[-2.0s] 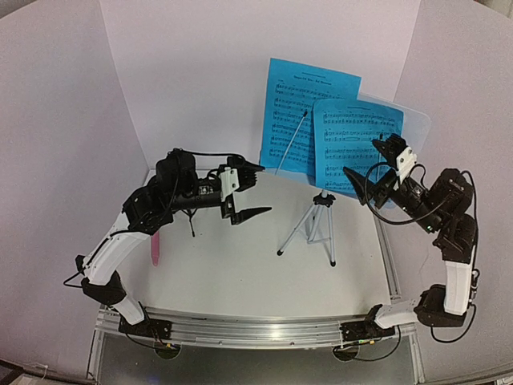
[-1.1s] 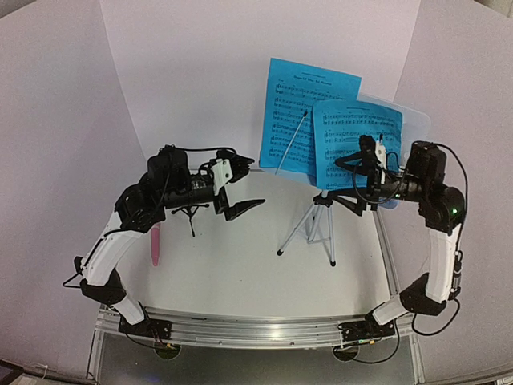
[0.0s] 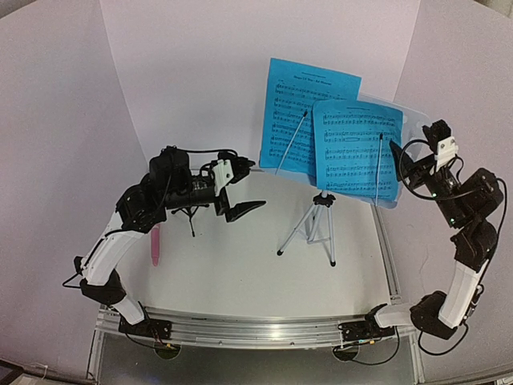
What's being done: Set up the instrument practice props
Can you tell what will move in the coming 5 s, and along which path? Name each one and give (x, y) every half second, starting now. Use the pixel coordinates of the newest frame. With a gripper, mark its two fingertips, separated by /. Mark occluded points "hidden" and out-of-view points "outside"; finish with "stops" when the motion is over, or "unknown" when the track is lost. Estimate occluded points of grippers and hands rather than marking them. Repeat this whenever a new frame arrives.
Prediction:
blue sheet music page: (358, 148) (358, 148) (358, 148) (358, 147) (363, 145) (367, 143) (370, 141) (373, 140) (376, 140) (379, 140) (384, 139)
left gripper: (256, 163)/(266, 202) (250, 164)/(261, 204) (247, 165)/(258, 205) (248, 168)/(259, 207) stops
right gripper: (390, 141)/(423, 126) (383, 132)/(412, 121) (381, 125)/(405, 117) (391, 124)/(402, 120) (405, 125)/(409, 124) (413, 125)/(417, 125) (417, 123)/(420, 123) (421, 121)/(424, 121) (425, 122)/(428, 122) (427, 121)/(431, 121) (433, 122)/(436, 122)

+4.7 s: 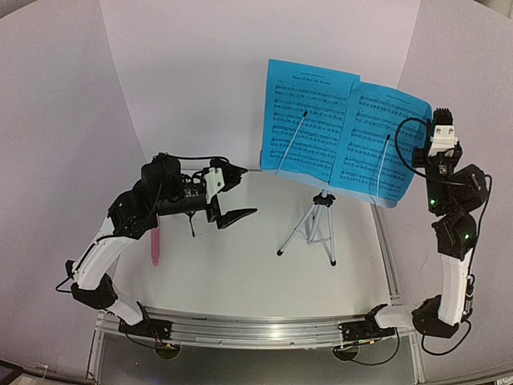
right gripper: (428, 121)/(431, 121) (436, 123)/(439, 123) (430, 125)/(433, 125) (429, 125)/(432, 125) (425, 125)/(428, 125) (426, 126)/(430, 126) (424, 126)/(427, 126) (416, 122)/(419, 121) (422, 127)/(426, 126) (428, 129)/(432, 127) (424, 134)/(433, 131)

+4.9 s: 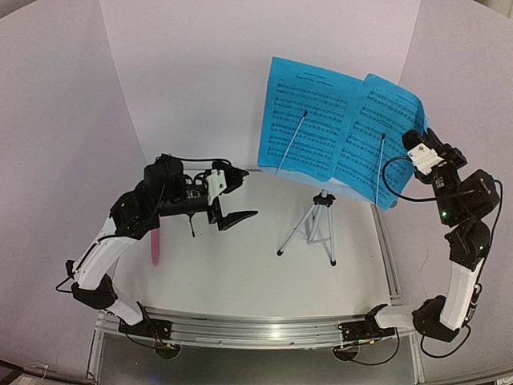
left gripper: (249, 173)/(258, 212) (249, 173)/(258, 213) (250, 177)/(259, 215) (245, 186)/(254, 222) (240, 188)/(249, 224) (239, 186)/(249, 222) (239, 185)/(249, 222) (239, 184)/(249, 221) (239, 184)/(249, 221) (237, 182)/(248, 219) (217, 172)/(233, 203)
right gripper: (425, 130)/(429, 128) (423, 149)/(450, 140) (408, 188)/(433, 187) (398, 197)/(420, 200) (395, 191)/(413, 194) (397, 189)/(410, 191) (404, 189)/(410, 190) (404, 188)/(407, 188) (410, 190)/(414, 189) (408, 192)/(417, 191) (387, 202)/(405, 200)

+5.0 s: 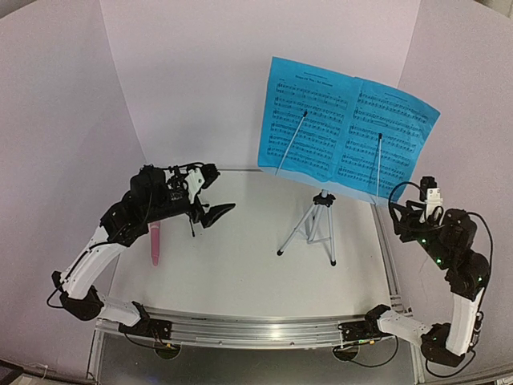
pink microphone: (155, 238) (155, 238) (155, 238) (155, 238) (155, 238) (155, 238) (154, 238) (147, 224) (144, 198) (161, 168) (169, 155)
left gripper: (220, 172)/(236, 205) (176, 160)/(196, 177) (134, 174)/(156, 180) (136, 190)/(152, 192) (145, 207)/(157, 206) (148, 220)/(161, 218) (148, 227)/(161, 227) (142, 216)/(153, 215) (138, 190)/(150, 189) (155, 161)/(168, 163) (164, 149)/(177, 152)
right gripper: (390, 202)/(407, 201) (358, 203)/(372, 189) (293, 219)/(303, 197) (257, 265)/(267, 246) (259, 268)/(273, 254) (274, 257)/(292, 248) (280, 255)/(298, 248) (282, 254)/(302, 248) (284, 254)/(305, 248) stops

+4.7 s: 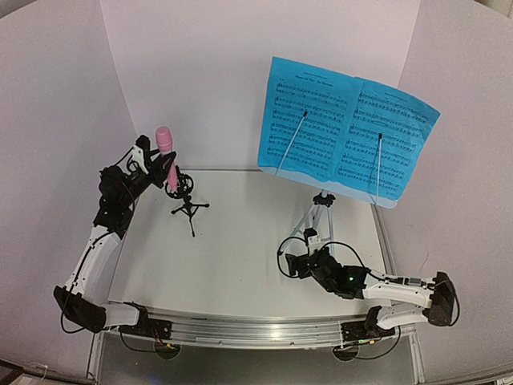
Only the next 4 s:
pink microphone: (168, 156) (171, 155) (172, 159) (178, 175) (182, 189) stops
left gripper: (162, 149)/(176, 152) (165, 148)/(179, 152) (167, 156)/(182, 159) (162, 157)/(181, 164) (150, 164)/(173, 171) (119, 189)/(146, 186) (124, 206)/(149, 203) (132, 227)/(156, 226) (137, 238)/(159, 237)
right gripper: (285, 254)/(306, 249) (288, 253)/(309, 249) (289, 253)/(310, 249) (290, 255)/(312, 250) (297, 256)/(324, 251) (329, 253)/(365, 250) (357, 246)/(380, 243) (356, 241)/(380, 240) (356, 239)/(380, 239)

